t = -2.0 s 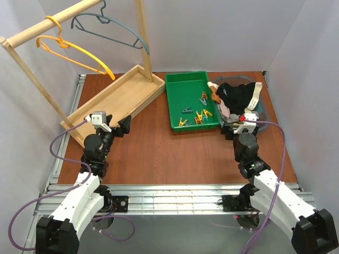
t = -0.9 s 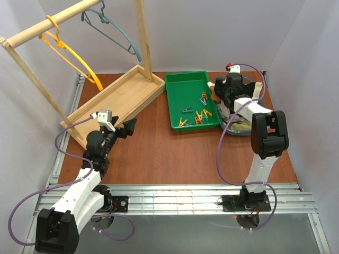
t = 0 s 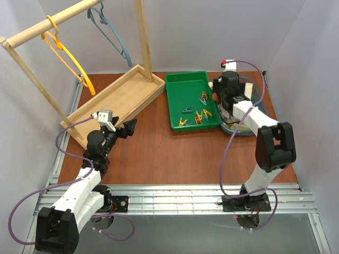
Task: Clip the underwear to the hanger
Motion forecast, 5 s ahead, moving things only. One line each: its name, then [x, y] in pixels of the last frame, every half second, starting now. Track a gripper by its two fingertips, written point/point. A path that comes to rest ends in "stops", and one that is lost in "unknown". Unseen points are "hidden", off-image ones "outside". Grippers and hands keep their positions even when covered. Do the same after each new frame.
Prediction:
black underwear with cream waistband: [233, 94] [206, 107] [172, 142] [159, 153] [149, 161] [149, 161] [149, 161] [160, 162] [169, 159] [171, 158] [172, 158]
yellow plastic hanger: [67, 58] [70, 57] [75, 54] [75, 54] [74, 54] [73, 54] [71, 55] [71, 55] [75, 53] [73, 55] [72, 56]
left gripper: [118, 117]/[137, 119] [118, 118]/[136, 119] [116, 119]/[135, 119] [118, 120]/[134, 119] [123, 122]/[136, 122] [139, 130]/[148, 132] [155, 138]/[161, 143] [149, 139]/[153, 141] [143, 144]/[146, 146] stops
right gripper: [215, 84]/[218, 85] [191, 81]/[194, 80] [151, 148]/[154, 151] [158, 154]/[163, 162] [164, 160]/[170, 170] [165, 162]/[169, 170] [165, 165]/[168, 170] [181, 154]/[183, 157] [182, 142]/[185, 144] [179, 144]/[182, 148] [175, 146]/[180, 152]

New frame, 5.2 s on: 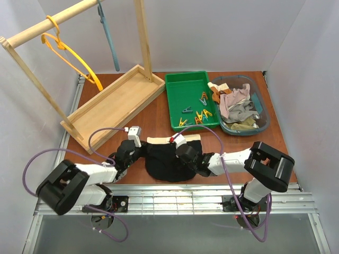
black underwear with cream waistband: [173, 158] [176, 158] [171, 157] [159, 157] [158, 155] [159, 148] [157, 144] stops
left gripper: [145, 142]/[148, 145] [152, 145]/[155, 148] [150, 153]/[153, 156] [143, 156]/[147, 159] [142, 158]/[145, 160] [141, 156]/[145, 159] [134, 144]/[143, 144] [118, 120]/[136, 114] [87, 88]/[113, 75] [102, 58]/[129, 48] [91, 48]/[113, 40]
right gripper: [174, 147]/[179, 154] [176, 146]/[180, 151] [167, 145]/[170, 148] [153, 144]/[156, 148] [153, 139]/[156, 143] [157, 129]/[161, 133] [158, 128]/[163, 132] [166, 135]/[173, 139] [170, 138]/[178, 143] [172, 140]/[180, 144] [175, 140]/[182, 144]

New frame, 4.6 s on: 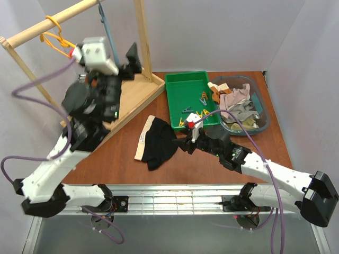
yellow plastic hanger: [74, 54] [68, 52] [67, 52] [68, 53] [66, 55] [68, 50] [66, 58] [71, 49] [78, 42] [95, 72] [118, 108]
left gripper: [108, 53]/[135, 43] [86, 47]/[108, 39] [69, 49]/[90, 40] [54, 55]/[77, 44] [49, 58]/[73, 47] [58, 63]/[81, 52] [68, 66]/[83, 62] [76, 62]/[85, 60] [83, 61]/[87, 59] [95, 91]/[99, 89] [114, 126]/[118, 124]
right gripper: [172, 140]/[180, 144] [175, 139]/[183, 144] [176, 140]/[183, 145] [175, 141]/[182, 146] [174, 141]/[182, 146] [174, 141]/[182, 146] [174, 141]/[182, 146] [174, 142]/[181, 146] [173, 142]/[181, 147] [171, 140]/[178, 145] [162, 135]/[170, 140]

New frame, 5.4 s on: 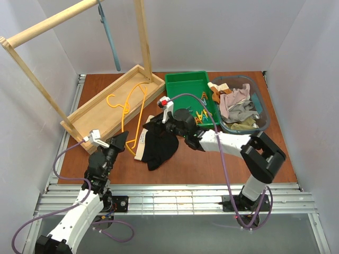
yellow plastic hanger: [131, 114] [128, 109] [134, 115] [134, 129] [130, 141] [132, 149] [135, 151] stops
left gripper: [123, 133]/[128, 131] [127, 134]/[132, 133] [127, 135]/[133, 134] [126, 135]/[131, 134] [125, 135]/[131, 134] [124, 135]/[132, 133] [126, 131]/[135, 129] [135, 122]/[145, 121] [142, 117]/[153, 118] stops
right gripper: [144, 125]/[150, 131] [139, 121]/[144, 125] [146, 122]/[149, 125] [144, 131]/[146, 135] [140, 142]/[141, 146] [143, 143]/[146, 149] [161, 126]/[164, 136] [186, 100]/[187, 111] [192, 94]/[195, 103] [197, 98]/[202, 103] [198, 100]/[202, 104]

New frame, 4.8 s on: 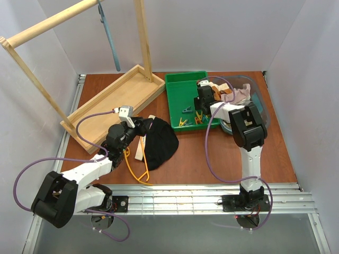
light blue clothespin: hidden hidden [179, 125] [167, 142] [167, 142] [166, 141] [165, 140] [164, 138] [158, 134] [149, 137] [141, 140]
left gripper: [142, 117]/[153, 119] [143, 116]/[155, 120] [153, 124]/[161, 133] [159, 130]/[163, 139] [160, 132]/[163, 138] [161, 134]/[163, 138] [161, 136]/[163, 138] [159, 134]/[160, 136] [153, 131]/[153, 134] [145, 134]/[145, 137] [137, 139]/[137, 142]
right gripper: [199, 101]/[203, 104] [198, 98]/[200, 104] [176, 124]/[180, 127] [163, 138]/[166, 141] [162, 137]/[165, 141] [161, 136]/[164, 140] [162, 135]/[165, 139] [166, 132]/[168, 138] [174, 126]/[172, 133] [166, 130]/[166, 139] [155, 135]/[159, 146]

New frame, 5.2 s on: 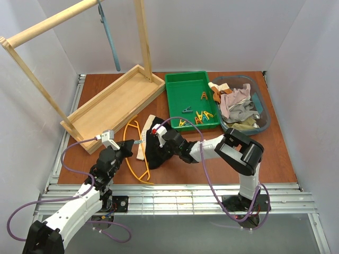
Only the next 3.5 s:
black underwear with cream waistband: [157, 141] [168, 137] [169, 138] [170, 138] [166, 139] [162, 141] [167, 139] [173, 144]
yellow plastic hanger: [135, 151] [146, 150] [147, 149] [147, 149] [143, 150] [138, 150] [143, 150] [144, 150]
right gripper: [150, 138]/[156, 149] [161, 133]/[166, 146] [162, 134]/[167, 147] [160, 139]/[163, 149] [158, 150]/[161, 156] [153, 152]/[156, 158] [159, 151]/[162, 156] [169, 158]/[172, 164]

